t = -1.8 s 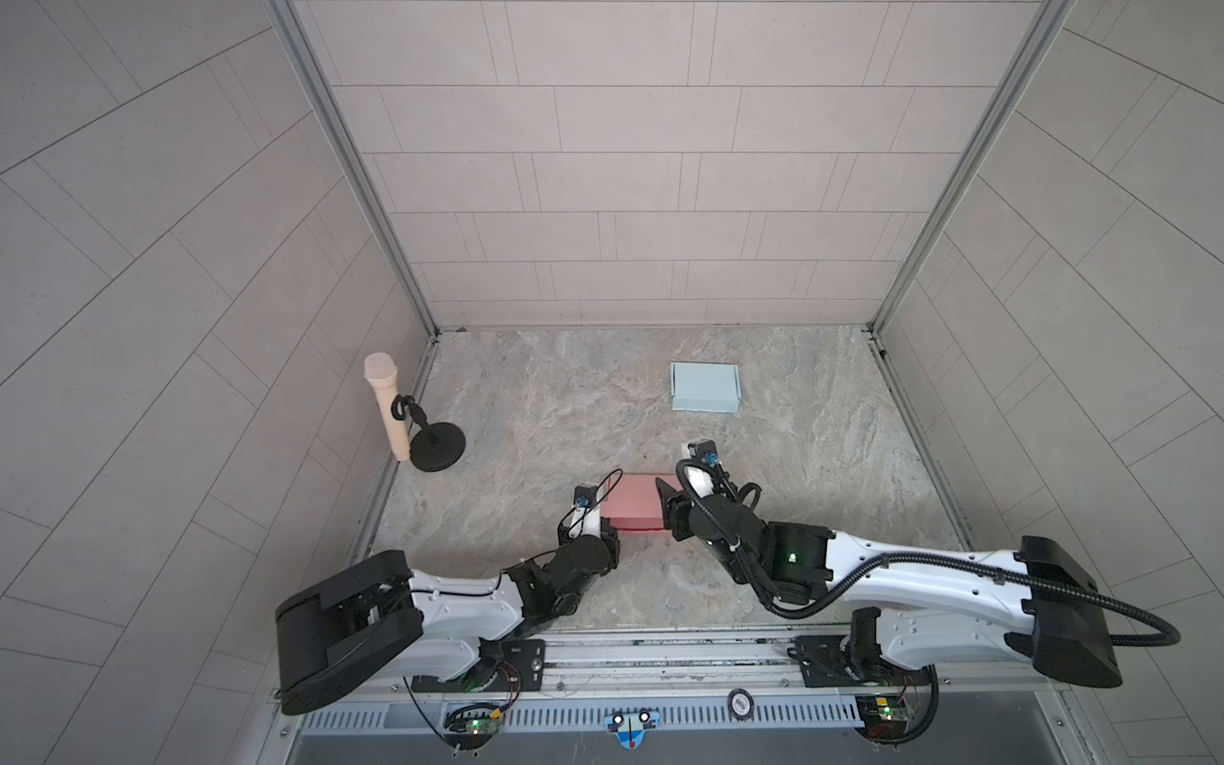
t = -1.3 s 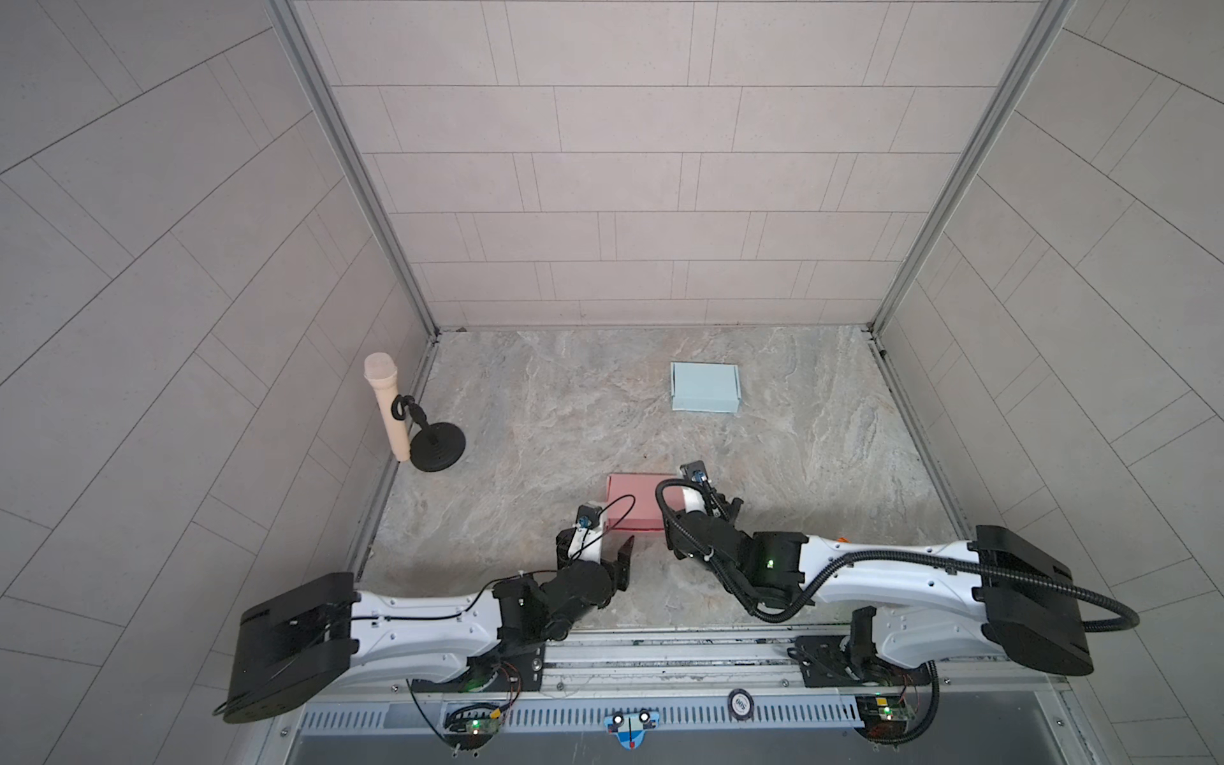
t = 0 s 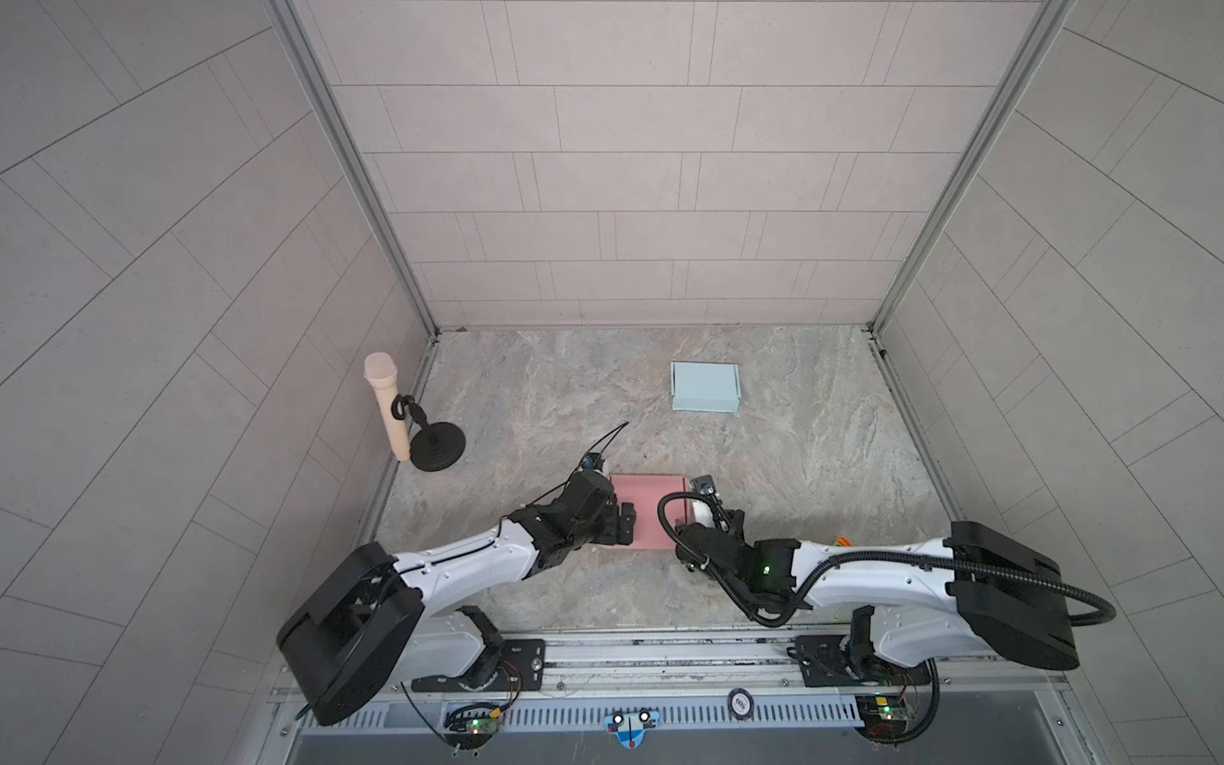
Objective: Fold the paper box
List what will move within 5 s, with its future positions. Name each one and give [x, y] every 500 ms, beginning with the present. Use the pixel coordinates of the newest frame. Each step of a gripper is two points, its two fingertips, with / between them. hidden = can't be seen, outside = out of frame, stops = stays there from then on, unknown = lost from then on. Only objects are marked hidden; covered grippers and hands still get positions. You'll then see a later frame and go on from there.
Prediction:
left gripper: [629, 505]/[627, 541] [631, 507]/[629, 543] [622, 503]/[616, 543] [616, 524]/[608, 562] [622, 534]/[608, 572] [627, 539]/[610, 578] [633, 532]/[622, 568] stops
right gripper: [679, 528]/[685, 562] [679, 530]/[685, 564] [687, 524]/[692, 558] [688, 530]/[696, 566] [688, 532]/[694, 568] [685, 535]/[690, 572] [676, 536]/[682, 572] [669, 538]/[675, 573] [664, 540]/[670, 577] stops

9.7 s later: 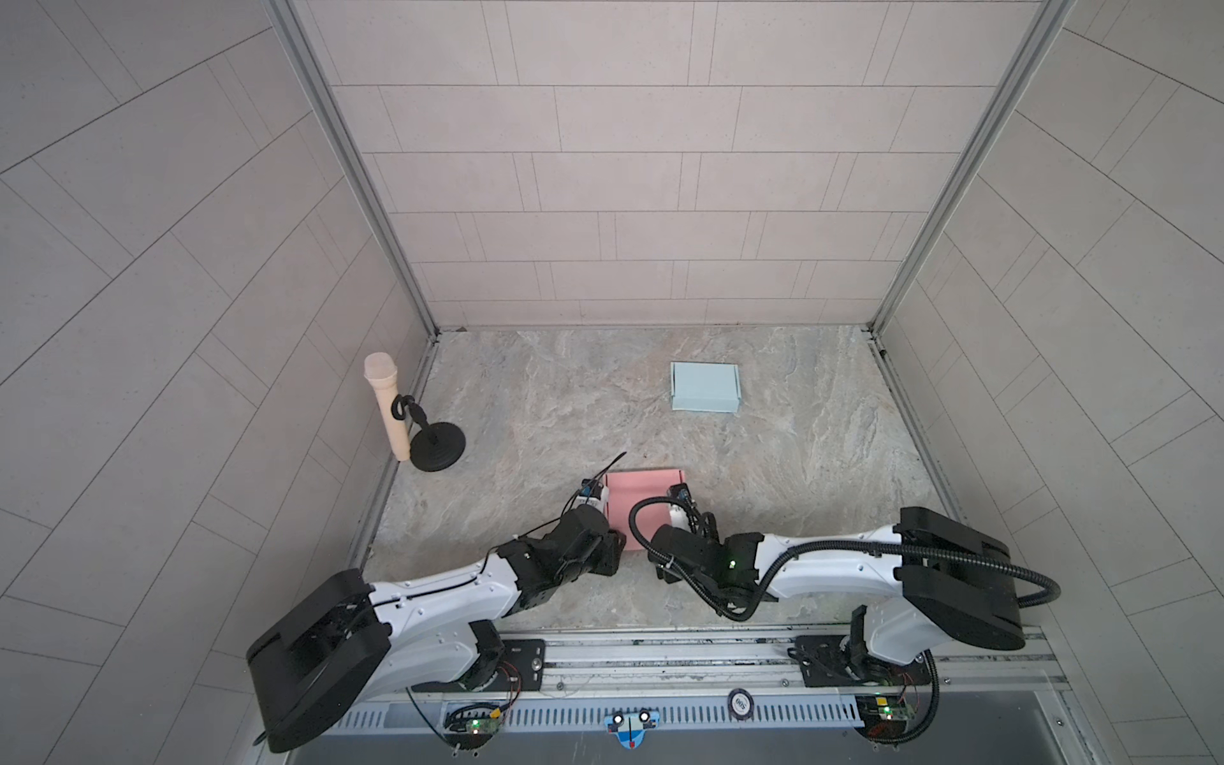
left gripper: [624, 537]/[612, 572] [622, 533]/[611, 568] [623, 530]/[611, 566] [633, 535]/[620, 570] [629, 535]/[618, 570] [625, 534]/[616, 568] [620, 523]/[612, 558] [621, 501]/[615, 535] [628, 469]/[625, 500] [631, 465]/[627, 495] [620, 472]/[615, 506]

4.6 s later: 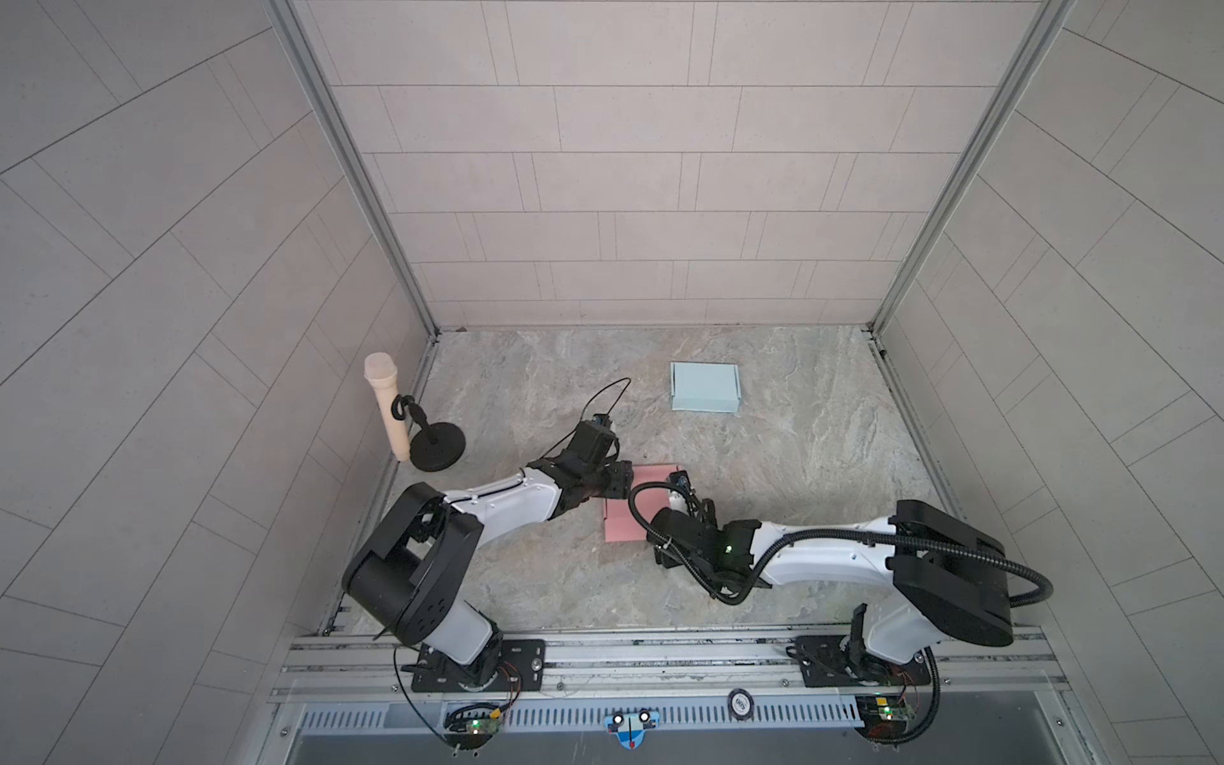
left gripper: [631, 465]/[627, 495] [618, 474]/[612, 509] [620, 522]/[610, 557] [625, 528]/[614, 560] [622, 528]/[610, 562] [619, 528]/[608, 562] [618, 527]/[606, 561] [618, 526]/[606, 560] [618, 520]/[608, 554] [618, 511]/[611, 545] [614, 506]/[607, 541]
right gripper: [648, 530]/[658, 564] [648, 528]/[658, 562] [648, 528]/[656, 562] [646, 532]/[654, 566] [643, 534]/[652, 568] [643, 534]/[652, 568] [648, 531]/[658, 565] [647, 482]/[655, 517] [630, 466]/[640, 499] stops

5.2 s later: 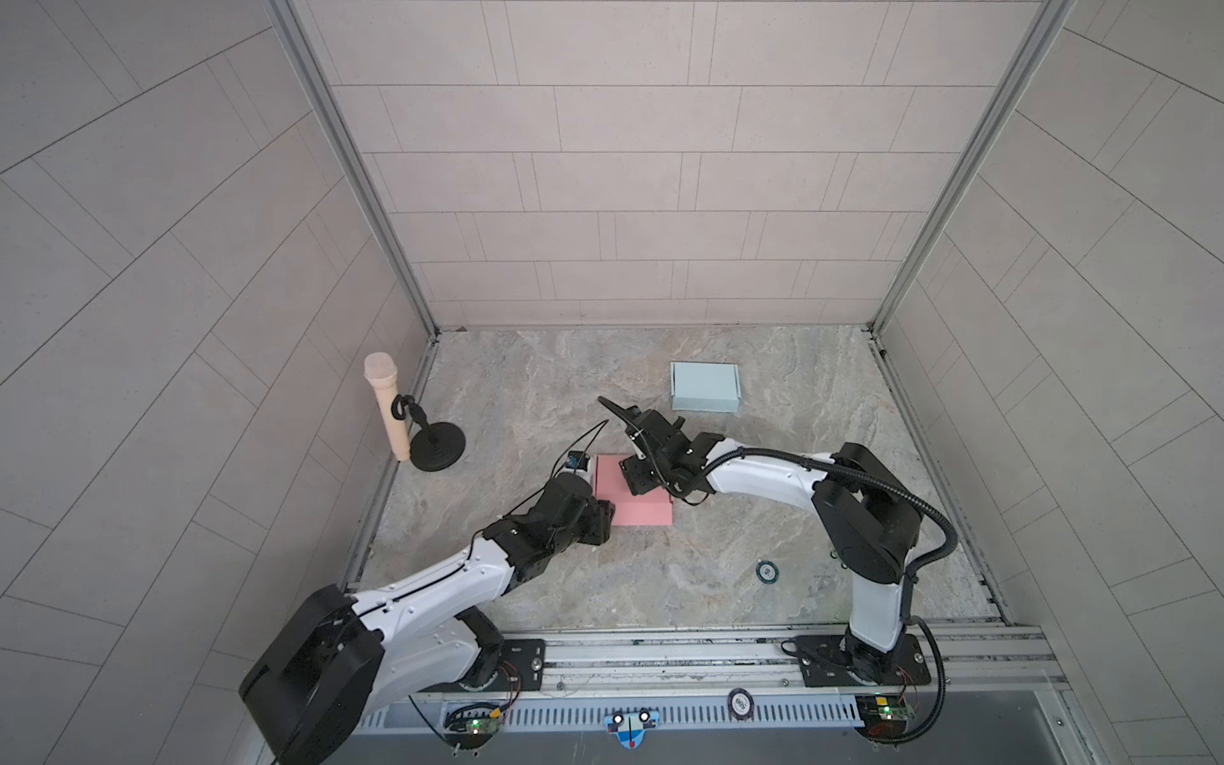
pink paper box: [633, 490] [628, 495] [628, 496] [630, 498] [633, 500] [634, 506] [635, 513] [638, 529] stops
left gripper: [612, 505]/[604, 541] [583, 505]/[576, 541] [577, 499]/[574, 532] [586, 502]/[582, 532] [584, 511]/[578, 544] [589, 515]/[582, 549] [592, 518]/[584, 553] [588, 517]/[579, 553] [605, 544]/[590, 581] [618, 562]/[604, 600] [619, 559]/[607, 598]
right gripper: [622, 461]/[635, 493] [622, 466]/[635, 499] [618, 470]/[631, 502] [613, 473]/[626, 505] [612, 474]/[623, 506] [624, 469]/[632, 501] [636, 466]/[641, 499] [640, 479]/[645, 513] [648, 500]/[655, 535] [648, 517]/[657, 552] [640, 528]/[649, 563]

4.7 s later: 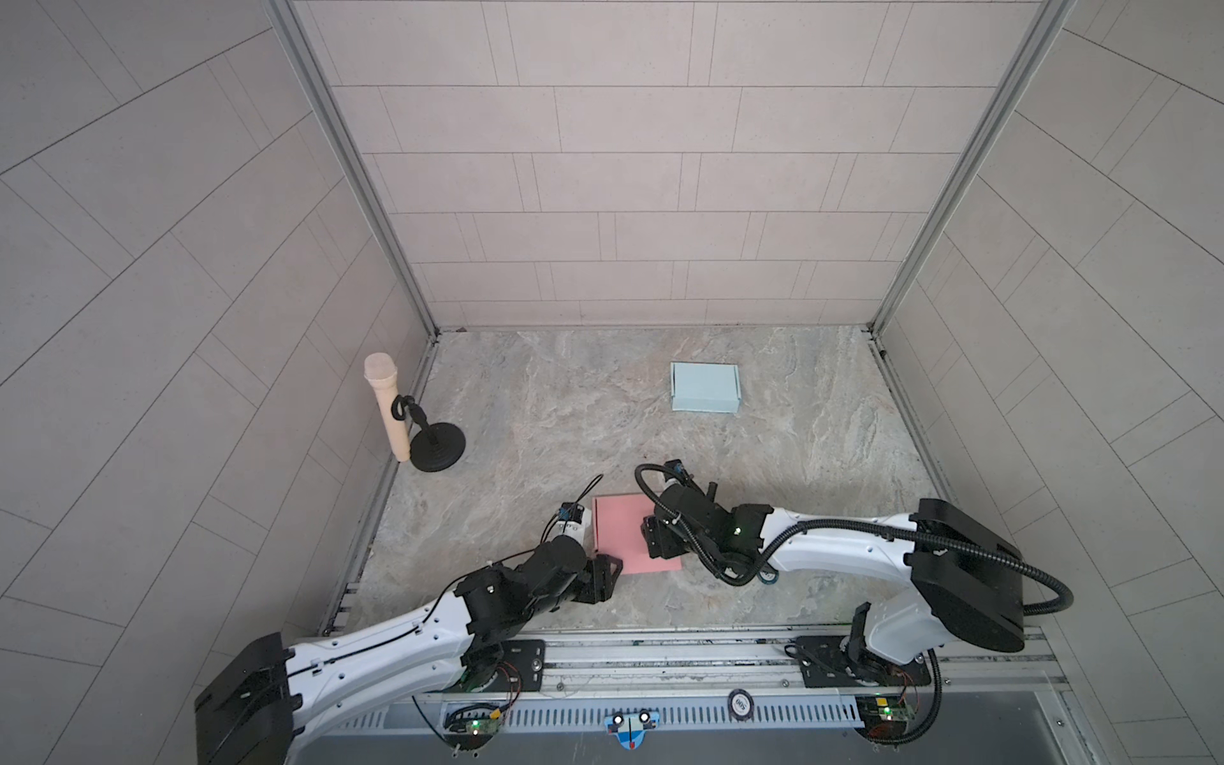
left gripper: [620, 560]/[608, 599] [618, 558]/[606, 597] [611, 558]/[600, 598] [609, 557]/[597, 597] [608, 557]/[597, 597] [606, 555]/[597, 593] [608, 547]/[602, 583] [609, 543]/[602, 580] [610, 540]/[601, 577] [611, 541]/[600, 579] [589, 480]/[585, 514]
right gripper: [643, 522]/[652, 557] [637, 534]/[646, 568] [637, 535]/[646, 571] [637, 528]/[648, 564] [622, 498]/[635, 533] [612, 490]/[625, 524] [610, 490]/[625, 522] [612, 487]/[627, 520] [614, 484]/[628, 518] [635, 481]/[648, 514] [686, 529]/[698, 563]

